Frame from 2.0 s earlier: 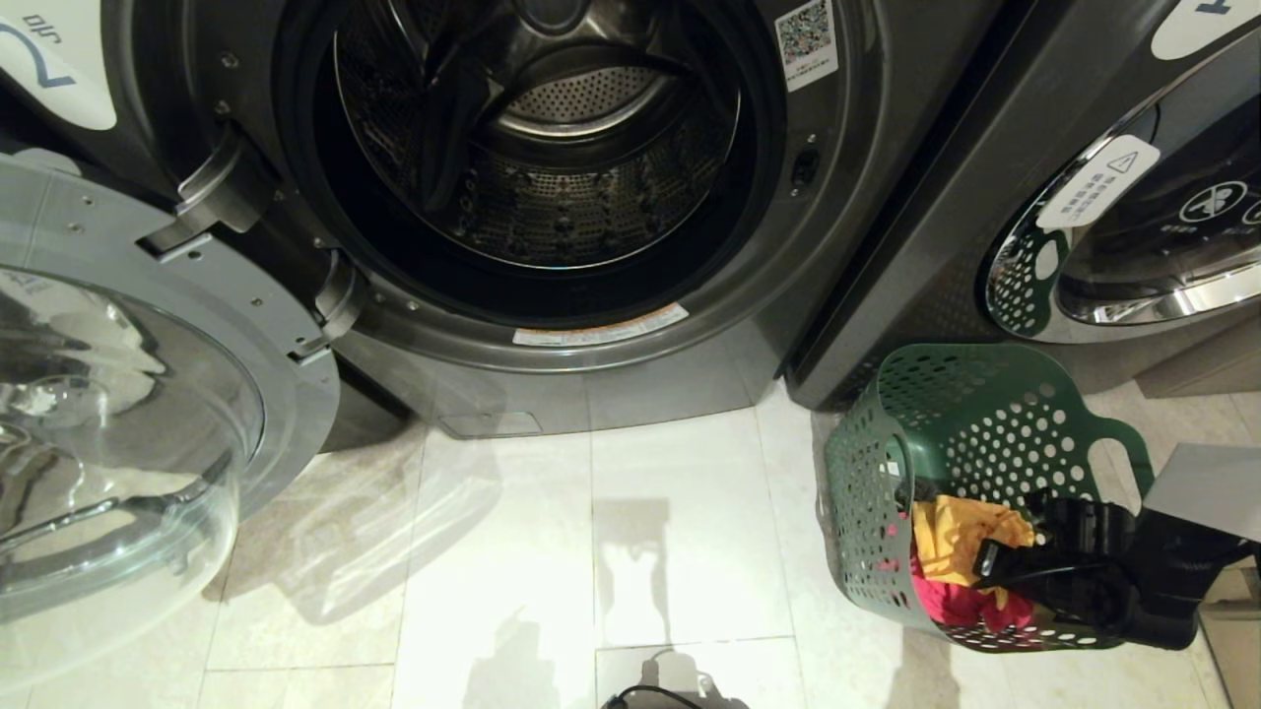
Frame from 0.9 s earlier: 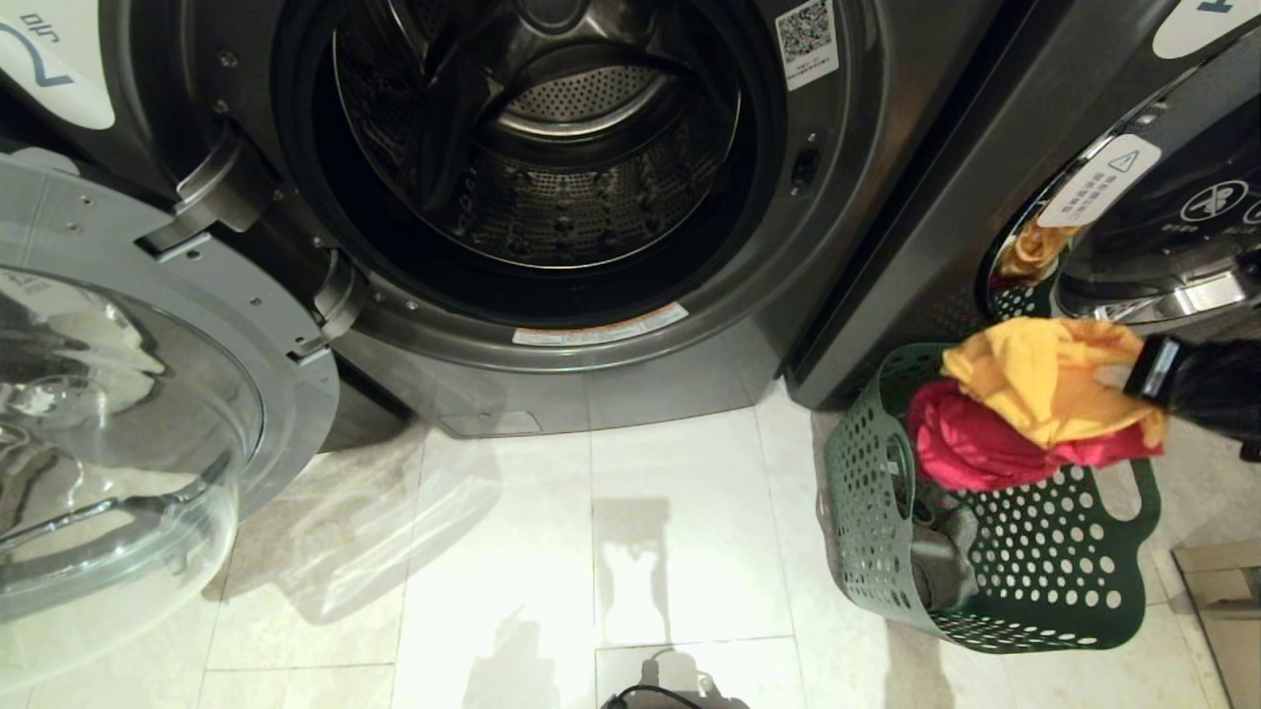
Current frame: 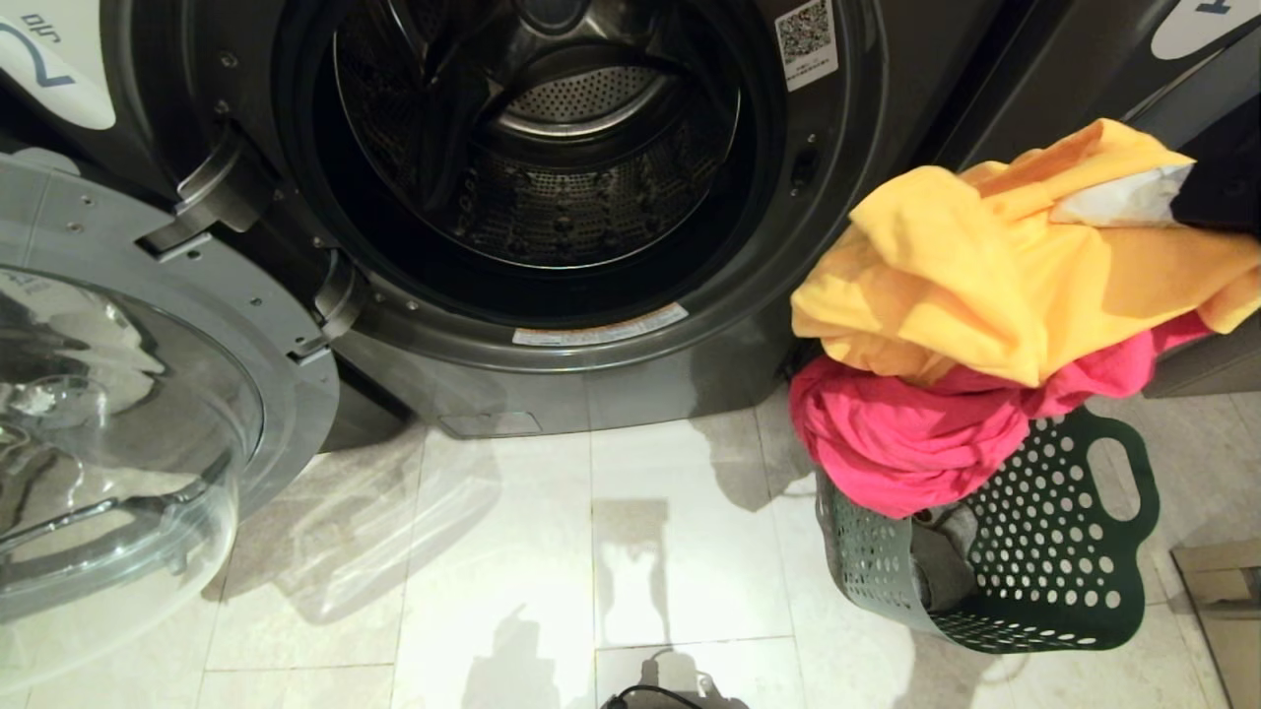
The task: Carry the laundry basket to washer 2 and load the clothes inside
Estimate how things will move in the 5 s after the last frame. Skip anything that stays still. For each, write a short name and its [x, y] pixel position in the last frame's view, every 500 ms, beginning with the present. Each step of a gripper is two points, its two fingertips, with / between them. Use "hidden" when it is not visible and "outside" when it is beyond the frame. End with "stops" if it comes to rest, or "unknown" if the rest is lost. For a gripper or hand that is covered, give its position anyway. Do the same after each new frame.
yellow garment: [1025, 260] [825, 280] [719, 261] [626, 241] [620, 246] [613, 250] [623, 266] [642, 286] [676, 322] [726, 345] [755, 324]
pink-red garment: [936, 423] [794, 420] [710, 374] [637, 329] [638, 325] [640, 322] [646, 324] [654, 329] [662, 357] [687, 390] [715, 374]
robot's right gripper: [1056, 196]/[1061, 201] [848, 230]/[856, 232] [716, 221]/[726, 222] [638, 147]/[648, 148] [603, 178]/[613, 176] [604, 181]/[614, 179] [608, 172]/[618, 169] [611, 170]/[621, 167] [664, 184]/[673, 181] [715, 207]/[724, 204] [781, 170]/[790, 167]

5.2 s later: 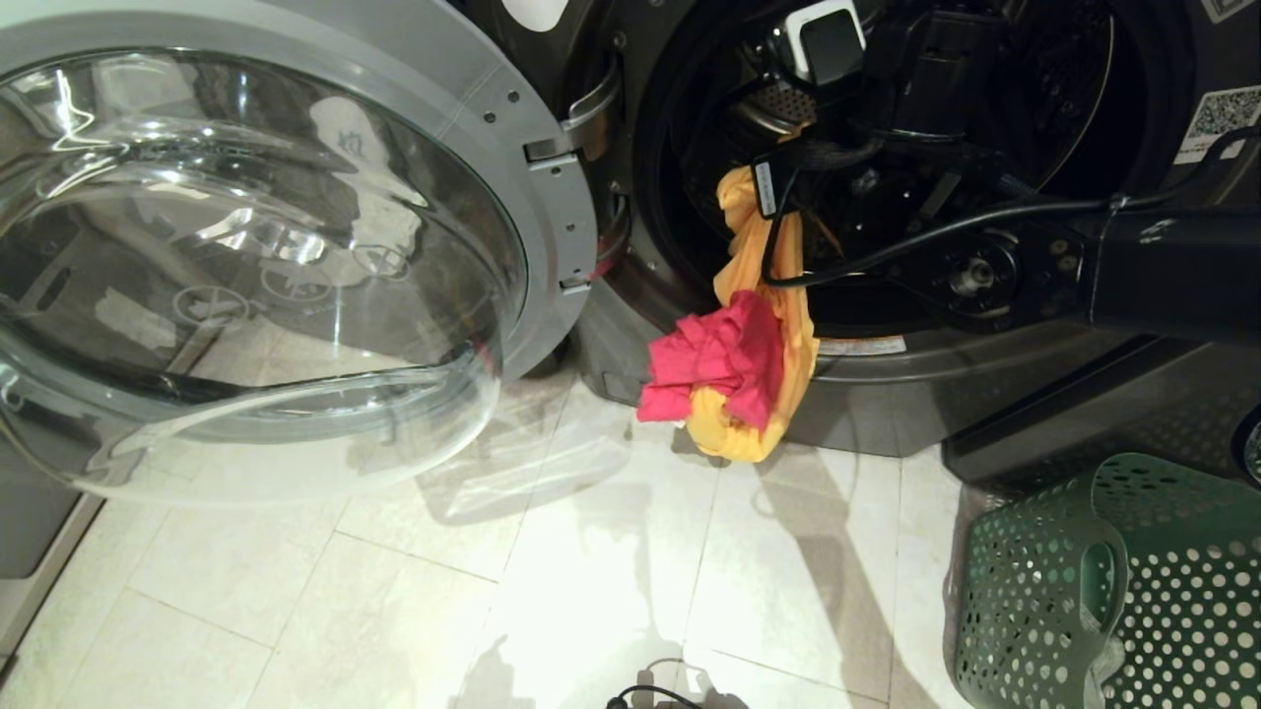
yellow garment: [761, 319] [768, 315] [772, 299] [787, 292] [797, 279] [806, 269] [813, 260] [823, 248] stops
pink-red garment: [713, 362] [721, 355] [725, 335] [747, 316] [766, 315] [775, 307] [783, 296] [791, 283] stops
robot's right gripper: [796, 139]/[804, 136] [833, 129]/[842, 127] [873, 97]/[882, 96] [901, 59]/[911, 58] [919, 34]/[929, 33] [926, 24]/[936, 23] [929, 18]/[940, 18] outside outside outside outside

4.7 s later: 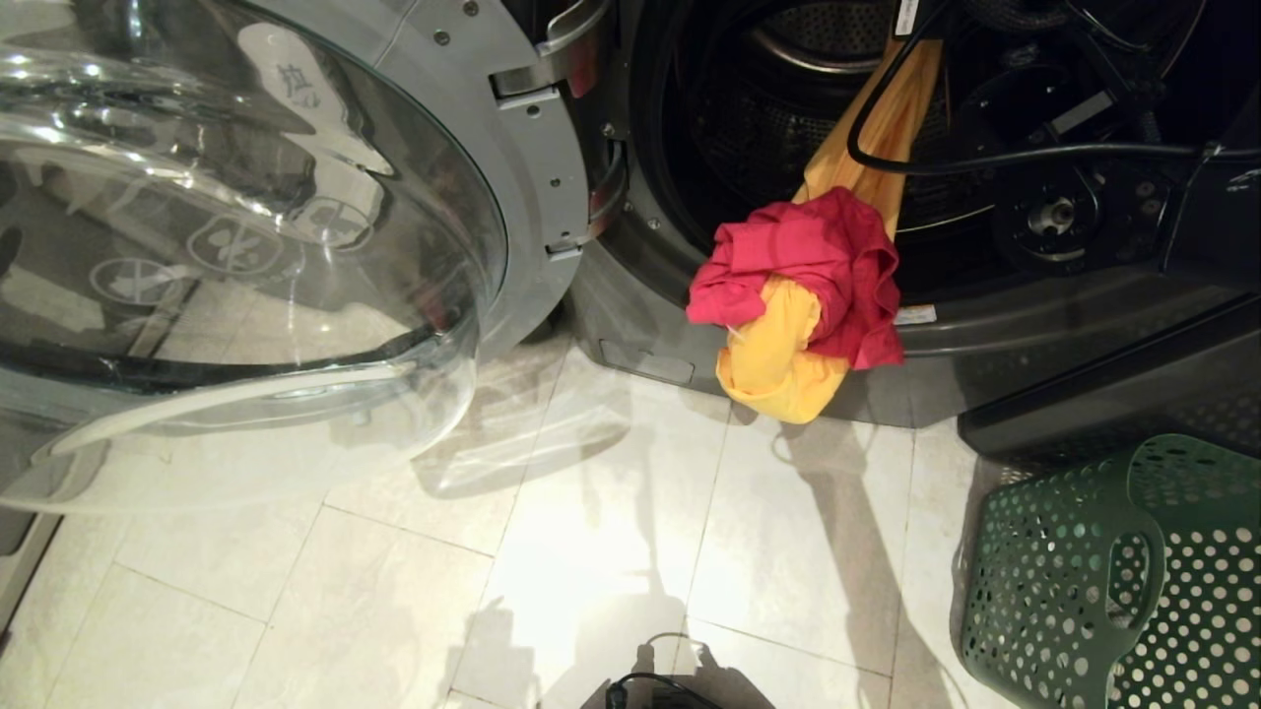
yellow garment: [829, 236] [822, 247] [816, 260] [808, 282] [808, 289] [808, 288] [810, 282] [813, 268] [817, 254] [823, 244] [833, 241]
pink-red garment: [798, 274] [791, 287] [774, 313] [776, 337] [780, 343] [780, 342] [778, 340] [777, 332] [774, 323] [773, 334] [776, 351]
robot's right gripper: outside outside [913, 19]/[924, 18] [880, 70]/[889, 69] [880, 84]/[889, 83] [883, 79]/[893, 78] [888, 74]/[897, 73] [902, 44]/[912, 43] outside [944, 36]/[956, 34] [938, 81]/[951, 78]

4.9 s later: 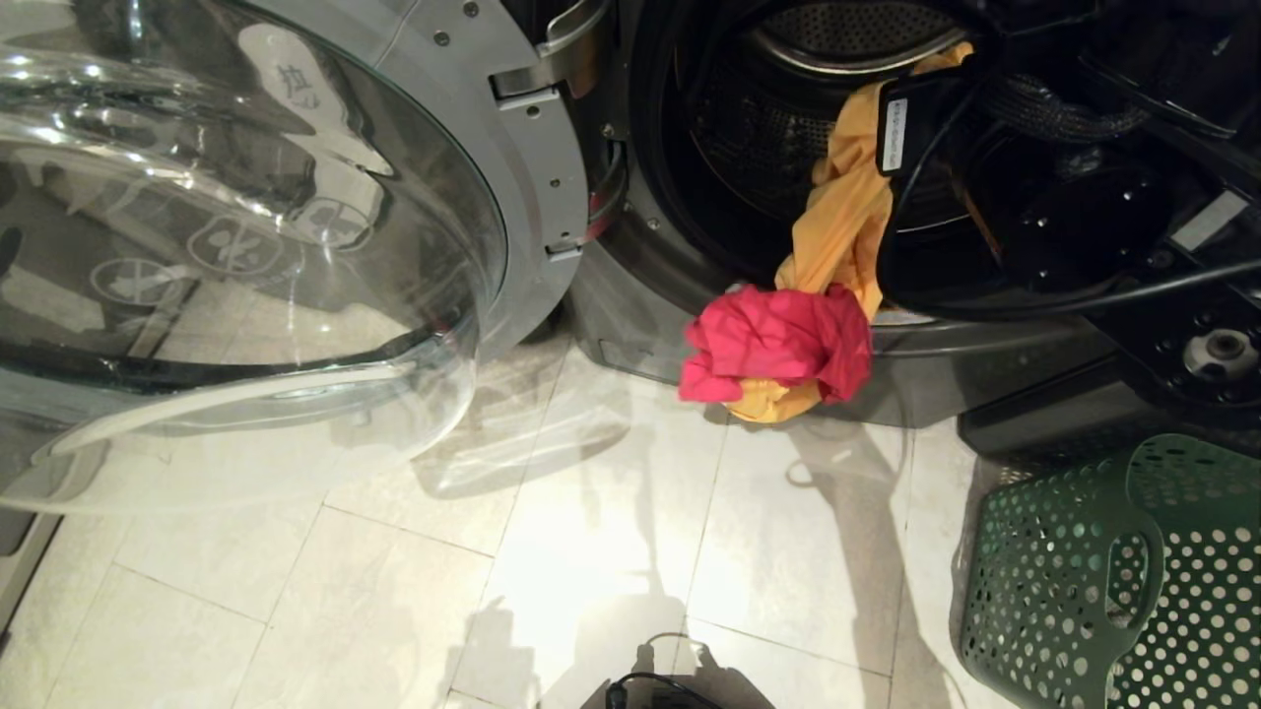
yellow garment: [832, 236] [836, 256] [850, 275] [909, 301] [988, 331] [1019, 355] [1051, 379] [1062, 390] [1051, 385] [1037, 411] [1021, 473]
pink-red garment: [774, 345] [779, 367] [789, 392] [842, 421] [936, 446] [988, 456] [1040, 465] [1062, 468] [1048, 463] [1014, 455] [958, 444]
robot's right gripper: [939, 68]/[952, 66] [922, 111]/[935, 108] [917, 204]/[929, 201] [1018, 228]/[1031, 224] [1149, 219]/[1163, 214] outside outside outside outside outside outside

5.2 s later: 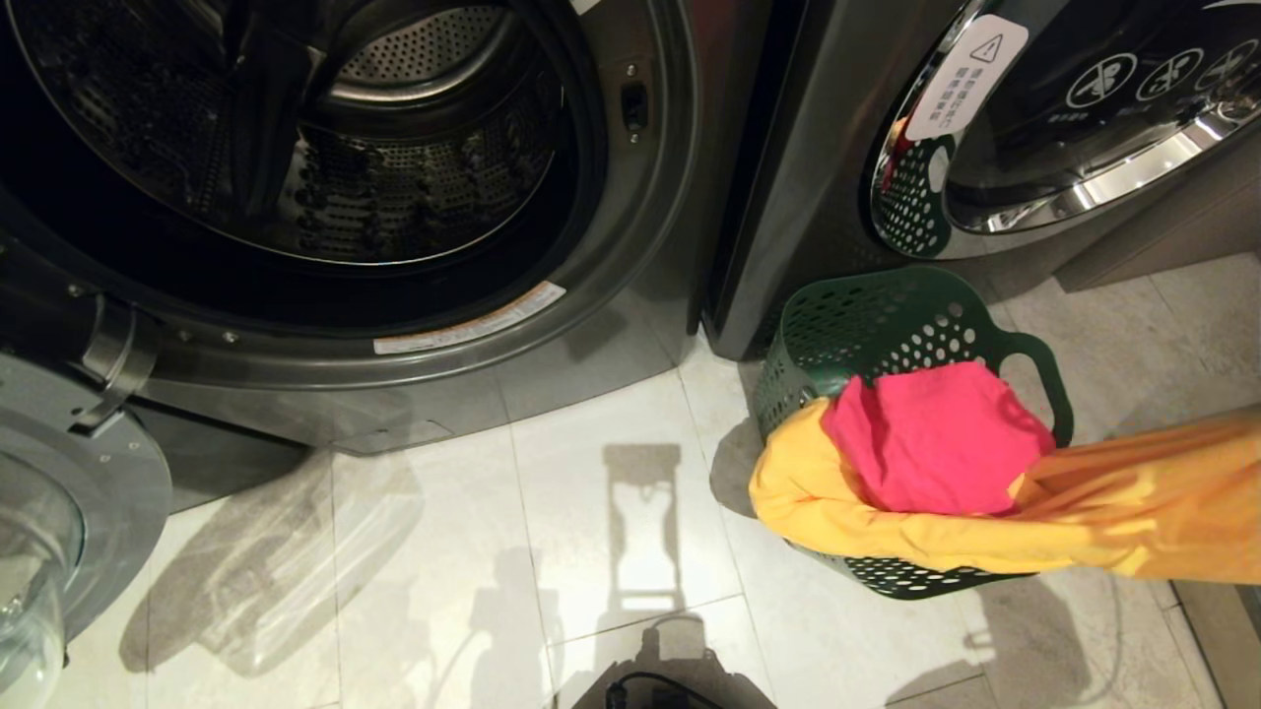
yellow garment: [1015, 498] [1010, 517] [986, 494] [948, 482] [924, 485] [904, 489] [894, 493] [887, 494] [880, 494] stops
pink-red garment: [936, 439] [915, 461] [902, 455] [886, 450] [874, 452] stops
robot's right gripper: outside [1251, 429]/outside [1195, 401]/[1209, 401] [1125, 385]/[1136, 386] [1074, 401]/[1084, 402] [1028, 429]/[1036, 430] [1005, 447]/[1013, 448] [990, 457]/[997, 457] [967, 442]/[974, 443] [940, 438]/[946, 439] [921, 442]/[936, 443]

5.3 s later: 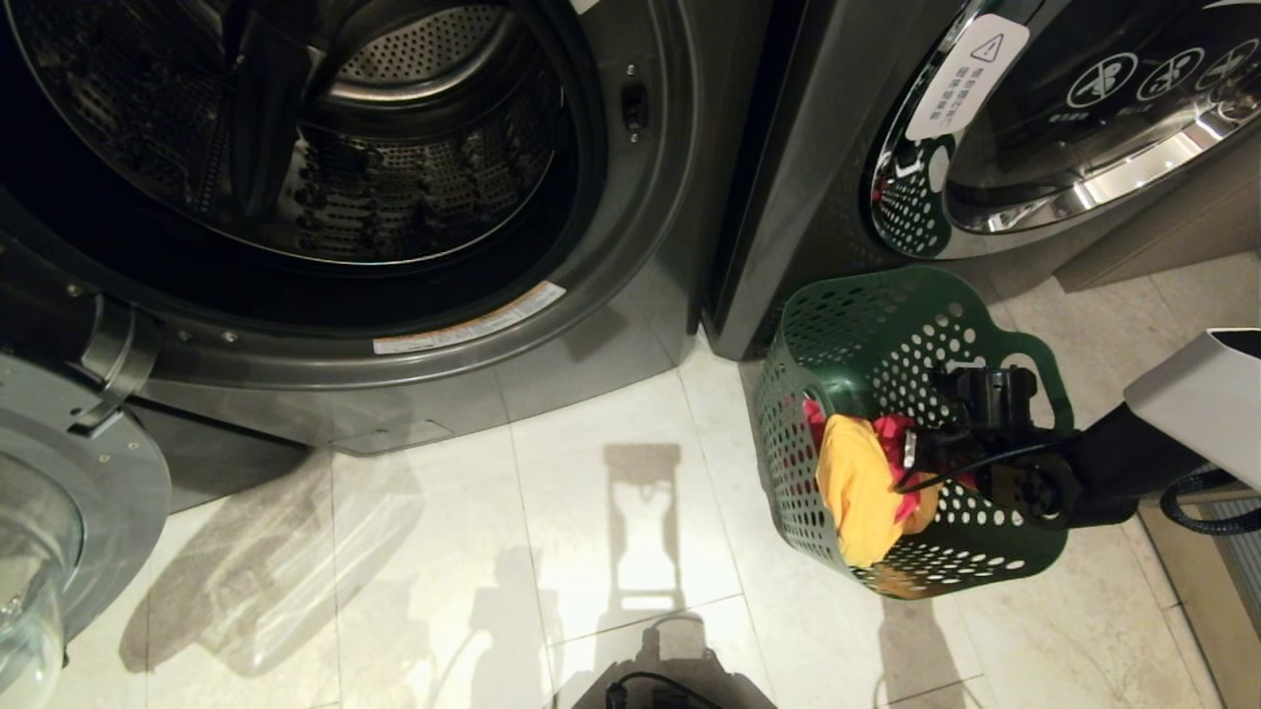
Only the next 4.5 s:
pink-red garment: [879, 457] [879, 453] [874, 450] [870, 446] [864, 454] [858, 464] [854, 463] [852, 461] [858, 457] [861, 455]
robot's right gripper: [908, 437]/[950, 441] [879, 394]/[950, 400] [875, 414]/[956, 421] [853, 441]/[928, 460] [833, 484]/[903, 501] [830, 499]/[899, 516] [833, 488]/[900, 507] [848, 490]/[880, 499] [860, 489]/[879, 494] [876, 454]/[897, 459]

